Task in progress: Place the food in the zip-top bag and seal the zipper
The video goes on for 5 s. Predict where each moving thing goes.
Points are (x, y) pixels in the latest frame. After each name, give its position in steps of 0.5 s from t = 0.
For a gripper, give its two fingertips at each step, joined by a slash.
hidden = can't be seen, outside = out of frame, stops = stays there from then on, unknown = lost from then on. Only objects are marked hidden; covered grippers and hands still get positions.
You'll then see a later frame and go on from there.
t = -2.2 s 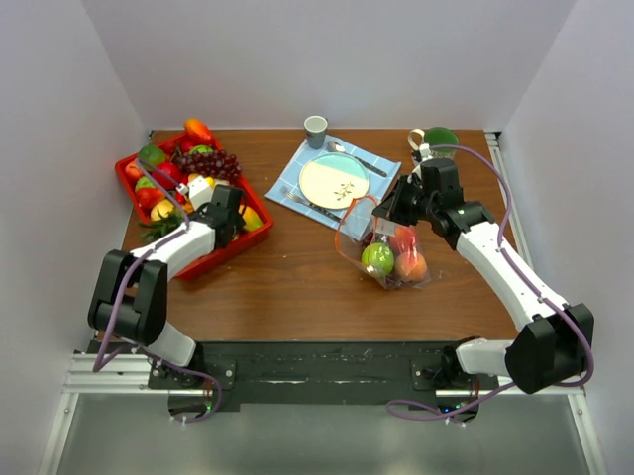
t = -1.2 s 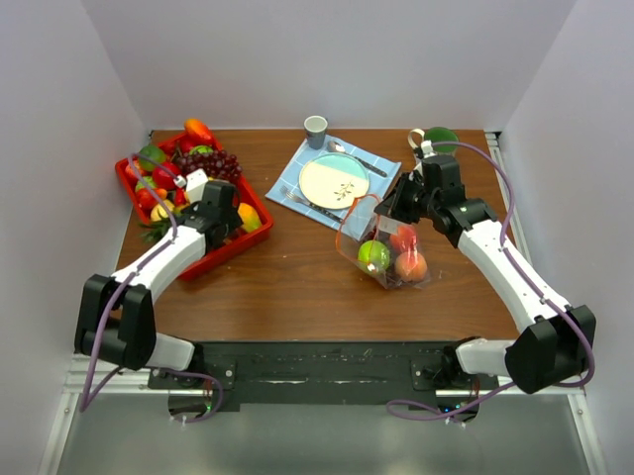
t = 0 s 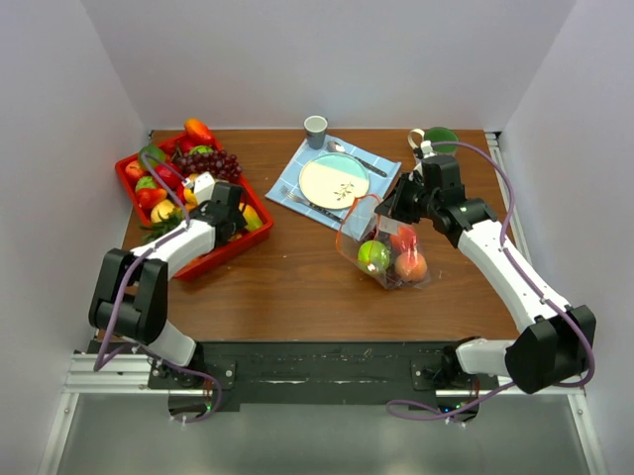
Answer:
clear zip-top bag with orange zipper: (381, 246) (381, 247) (379, 248) (376, 250) (370, 250) (368, 250) (367, 251) (364, 250) (363, 245) stops
dark red apple: (229, 232) (229, 231) (228, 229) (230, 221) (272, 222) (321, 227) (346, 228) (347, 228) (350, 223) (354, 219) (361, 220)
round green fruit: (373, 256) (372, 257) (368, 258) (362, 259) (353, 255) (348, 250) (347, 249) (344, 250) (342, 247) stops
orange-pink peach: (410, 266) (410, 266) (410, 266) (409, 266) (404, 267) (399, 270) (393, 272) (389, 271) (385, 268) stops
reddish peach: (402, 238) (402, 238) (402, 238) (401, 238) (399, 239) (397, 241) (393, 243) (388, 242) (384, 238) (385, 236) (380, 237)
small bunch of dark grapes: (388, 265) (388, 265) (387, 265) (384, 265) (378, 264) (373, 263) (369, 263) (367, 263) stops
robot's left gripper: (215, 232)/(233, 222) (210, 228)/(230, 218) (208, 223)/(228, 214) (209, 212)/(230, 204) (252, 211)/(274, 204) (313, 216)/(334, 212) (335, 219)/(359, 215) (333, 210)/(363, 207) (308, 195)/(328, 193) (297, 219)/(319, 220) (322, 227)/(322, 227)
robot's right gripper: (378, 209)/(378, 209) (376, 212)/(376, 212) (362, 215)/(362, 215) (351, 216)/(351, 216) (342, 217)/(342, 217) (351, 211)/(351, 211) (364, 210)/(364, 210) (367, 208)/(367, 208) (380, 196)/(380, 196) (372, 199)/(372, 199) (372, 198)/(372, 198)

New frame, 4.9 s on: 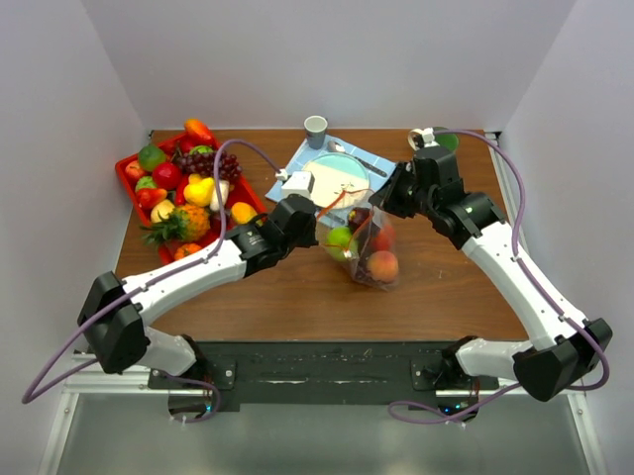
yellow-green mango: (248, 218) (248, 218) (248, 218) (248, 218) (248, 218) (246, 218) (277, 215) (323, 221) (345, 228) (348, 231) (336, 236)
round green fruit: (341, 243) (361, 250) (347, 234) (344, 242) (342, 247) stops
robot's left gripper: (313, 228)/(314, 228) (338, 224)/(344, 225) (250, 183)/(276, 176) (229, 205)/(250, 196) (230, 217)/(249, 207) (231, 215)/(249, 206) (252, 199)/(272, 194) (309, 209)/(329, 209) (335, 219)/(356, 221) (339, 212)/(372, 216) (291, 184)/(314, 182)

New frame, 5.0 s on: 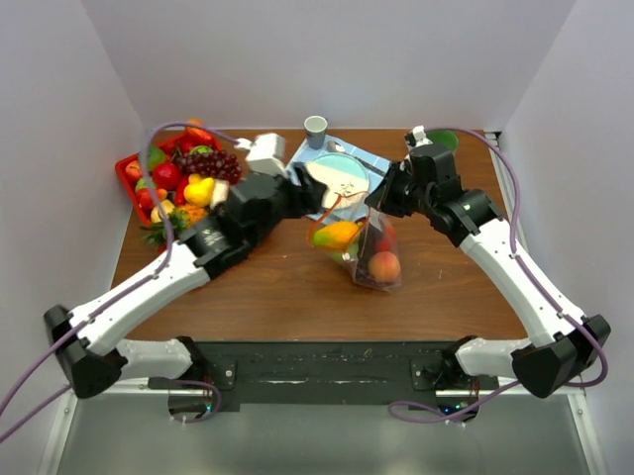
clear zip-top bag with orange zipper: (359, 241) (355, 239) (358, 240) (361, 242) (359, 242) (359, 242) (360, 239) (358, 227) (360, 233) (351, 237) (342, 239)
dark red apple: (361, 227) (356, 225) (358, 225) (360, 225) (359, 225) (359, 225) (361, 222) (363, 212) (364, 219) (357, 223) (349, 223)
yellow-green mango: (336, 236) (333, 236) (333, 234) (334, 230) (331, 228) (330, 231) (336, 231) (348, 220) (346, 237) (337, 242) (327, 242)
round green fruit: (343, 248) (340, 249) (341, 247) (344, 241) (343, 241) (343, 242) (347, 243) (360, 244) (373, 250) (364, 254) (357, 254)
orange-pink peach: (383, 267) (379, 261) (382, 263) (385, 265) (382, 269) (384, 268) (382, 265) (368, 263) (377, 262) (369, 265) (365, 261)
small bunch of dark grapes: (365, 265) (362, 263) (364, 261) (365, 258) (361, 259) (364, 259) (363, 258) (353, 257) (357, 266) (351, 271) (346, 271)
robot's left gripper: (300, 187)/(325, 186) (282, 223)/(299, 223) (299, 233)/(313, 235) (304, 227)/(317, 228) (306, 224)/(311, 225) (298, 231)/(303, 231) (312, 229)/(312, 229) (352, 207)/(352, 207) (338, 222)/(338, 222) (314, 214)/(333, 217) (217, 178)/(242, 171)
robot's right gripper: (367, 200)/(367, 200) (363, 198)/(363, 198) (362, 198)/(362, 198) (363, 198)/(363, 198) (364, 199)/(364, 199) (365, 199)/(365, 199) (365, 199)/(365, 199) (370, 196)/(370, 196) (377, 188)/(377, 188) (376, 200)/(376, 200) (367, 197)/(367, 197)

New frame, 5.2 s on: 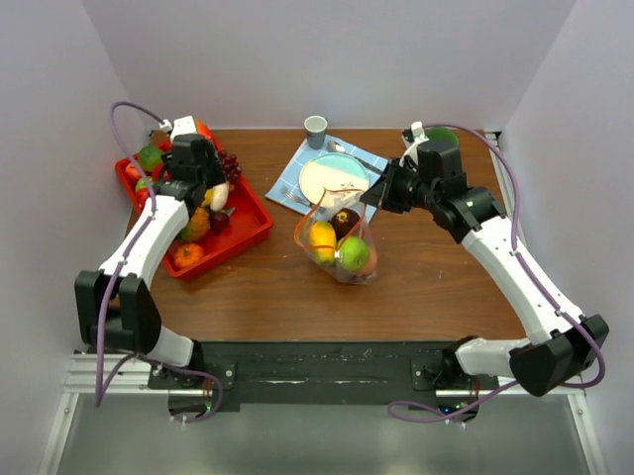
clear zip-top bag with orange zipper: (338, 239) (342, 241) (345, 243) (348, 243) stops
yellow-green mango: (323, 242) (326, 245) (330, 247) (332, 248) stops
dark purple plum: (219, 222) (221, 224) (223, 227) (225, 229) hidden hidden hidden hidden hidden (345, 239) (345, 241)
round green fruit: (354, 253) (357, 254) (360, 255) (363, 255) stops
orange-pink peach: (364, 259) (369, 259) (374, 258) (377, 257) stops
small bunch of dark grapes: (344, 271) (349, 271) (354, 271) (357, 271) stops
robot's left gripper: (190, 179)/(215, 172) (207, 197)/(222, 194) (212, 211)/(232, 208) (216, 219)/(238, 216) (221, 229)/(237, 227) (223, 209)/(239, 206) (284, 204)/(300, 204) (323, 217)/(338, 219) (329, 213)/(358, 217) (240, 197)/(264, 191) (183, 254)/(193, 248)

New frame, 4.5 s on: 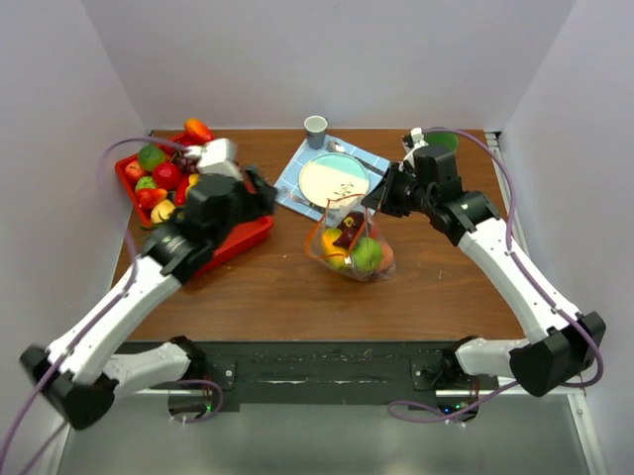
clear zip-top bag with orange zipper: (350, 241) (351, 244) (353, 247) (354, 248) (355, 248) (355, 248) (355, 247) (355, 246) (365, 246) (377, 248) (372, 247)
dark red apple: (353, 225) (353, 227) (354, 230) (355, 231) (356, 232) (356, 231) (356, 231) (356, 230) hidden hidden (371, 224)
yellow-green mango: (335, 247) (336, 250) (337, 253) (339, 255) (339, 255) (339, 255) (339, 255) (340, 255) (350, 259) (358, 257) (349, 250)
small orange pumpkin: hidden hidden (188, 255) (188, 255) (191, 251) (205, 239) (230, 221) (314, 221) (357, 231) (362, 233) (350, 233)
round green fruit: (367, 254) (367, 256) (369, 259) (370, 261) (371, 261) (371, 261) (371, 260) (372, 259) (383, 256) (388, 258) (377, 260)
orange-pink peach: (379, 256) (381, 256) (382, 258) (383, 259) (383, 259) (383, 259) (383, 259) (384, 259) (391, 253) (400, 257) (397, 264)
reddish peach: (369, 235) (369, 235) (370, 237) (371, 238) (371, 238) (371, 238) (371, 238) (372, 238) (373, 238) hidden (392, 235)
small bunch of dark grapes: (360, 271) (360, 273) (362, 274) (363, 275) (364, 275) (364, 275) (364, 275) (364, 274) (372, 272) (373, 266) (364, 263)
robot's left gripper: (255, 196)/(279, 192) (184, 252)/(194, 246) (173, 251)/(182, 245) (178, 249)/(185, 244) (184, 245)/(184, 245) (188, 232)/(188, 232) (220, 210)/(220, 210) (314, 203)/(314, 203) (364, 217)/(364, 217) (362, 210)/(363, 210) (350, 208)/(365, 209)
robot's right gripper: (364, 201)/(364, 201) (362, 206)/(362, 206) (363, 210)/(363, 210) (364, 211)/(364, 211) (364, 211)/(364, 211) (365, 211)/(365, 211) (364, 209)/(364, 209) (365, 205)/(365, 205) (372, 207)/(372, 207) (378, 211)/(378, 211) (378, 205)/(378, 205)

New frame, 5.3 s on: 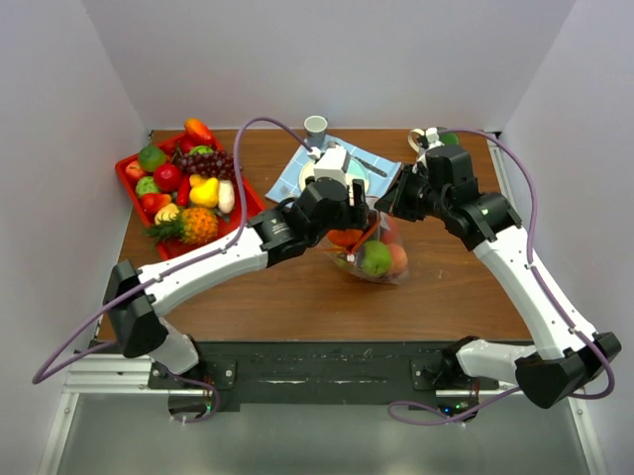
clear zip-top bag with orange zipper: (369, 244) (366, 246) (362, 243) (365, 243) (363, 243) (354, 241) (344, 254) (340, 256) (341, 255) stops
dark red apple: (369, 223) (366, 226) (364, 224) (366, 224) (364, 224) (353, 224) (340, 236) hidden hidden (349, 233) (349, 233)
yellow-green mango: (346, 250) (347, 251) (343, 246) (345, 247) (344, 248) (343, 251) (339, 274) (331, 272) (329, 269) (332, 265) (333, 264)
small orange pumpkin: (345, 234) (336, 242) (333, 237) (334, 238) (337, 237) (356, 236) (352, 246) (341, 248) (340, 248) (344, 245) (346, 243)
round green fruit: (374, 258) (377, 262) (372, 259) (374, 259) (374, 259) (369, 259) (364, 261) (359, 266) stops
orange-pink peach: (392, 259) (395, 264) (391, 262) (394, 262) (391, 263) (368, 269) (368, 271) (355, 283) stops
small bunch of dark grapes: (363, 263) (364, 267) (361, 266) (364, 266) (363, 268) (357, 277) (332, 288) (341, 292) (344, 293) stops
robot's left gripper: (339, 204)/(367, 208) (303, 210)/(313, 210) (297, 232)/(305, 232) (303, 238)/(312, 238) (321, 235)/(321, 235) (337, 228)/(337, 228) (343, 247)/(343, 247) (328, 246)/(328, 246) (323, 240)/(323, 240) stops
robot's right gripper: (377, 204)/(377, 204) (376, 204)/(376, 204) (375, 202)/(375, 202) (375, 202)/(375, 202) (374, 203)/(374, 203) (374, 206)/(374, 206) (354, 209)/(354, 209) (344, 224)/(344, 224) (342, 226)/(347, 224) (367, 241)/(383, 231) (384, 269)/(395, 261)

